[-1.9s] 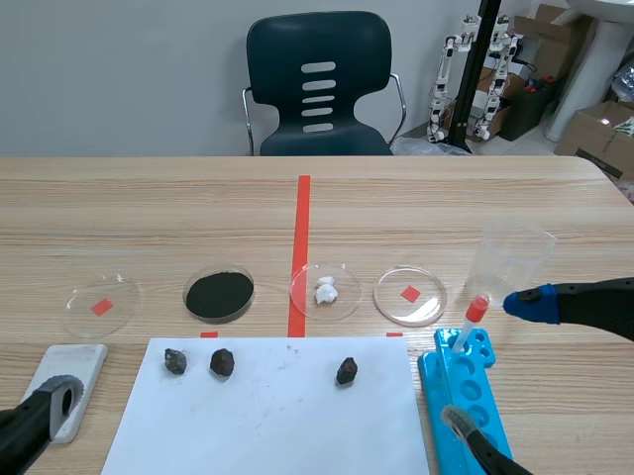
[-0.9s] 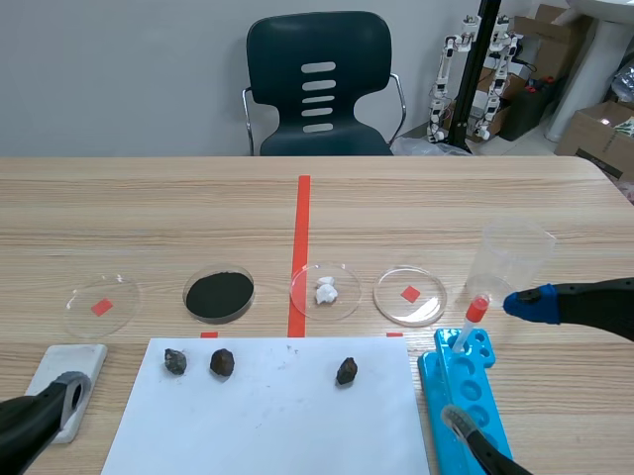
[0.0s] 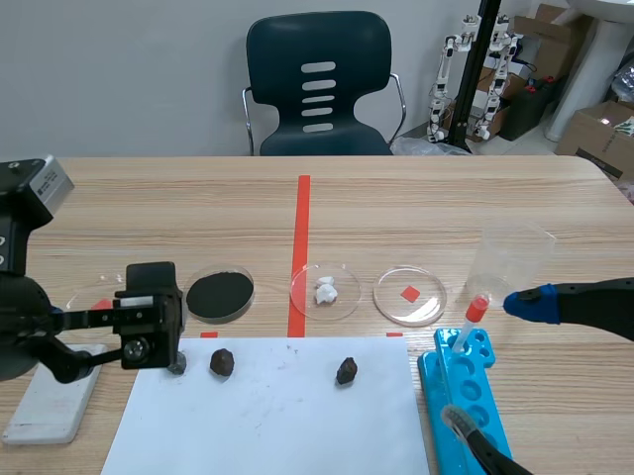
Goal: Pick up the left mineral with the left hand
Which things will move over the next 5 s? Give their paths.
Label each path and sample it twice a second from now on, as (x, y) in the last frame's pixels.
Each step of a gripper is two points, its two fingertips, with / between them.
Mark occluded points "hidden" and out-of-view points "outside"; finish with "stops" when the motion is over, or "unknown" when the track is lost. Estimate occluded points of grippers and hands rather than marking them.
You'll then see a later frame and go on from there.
robot's left gripper: (65, 322)/(169, 308) (84, 352)/(179, 336) (107, 333)/(196, 323) (127, 327)/(214, 322) (141, 335)/(226, 339) (172, 319)/(240, 359) (137, 320)/(198, 368) (161, 327)/(216, 379) (144, 317)/(198, 363) (147, 329)/(197, 378) (152, 337)/(200, 390)

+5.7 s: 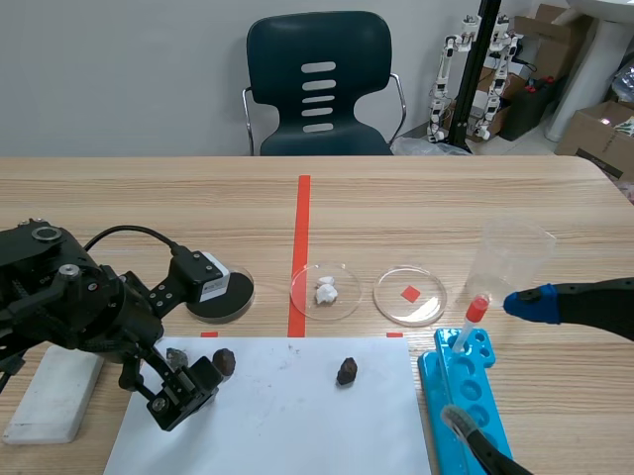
gray-green mineral: (176, 360) hidden hidden hidden hidden hidden hidden (27, 283) stops
robot's left gripper: (154, 337)/(203, 387) (174, 352)/(189, 368) (178, 354)/(188, 364) (165, 348)/(175, 357) (127, 319)/(139, 325) (104, 255)/(119, 261) (51, 236)/(68, 240) (28, 269)/(47, 277) stops

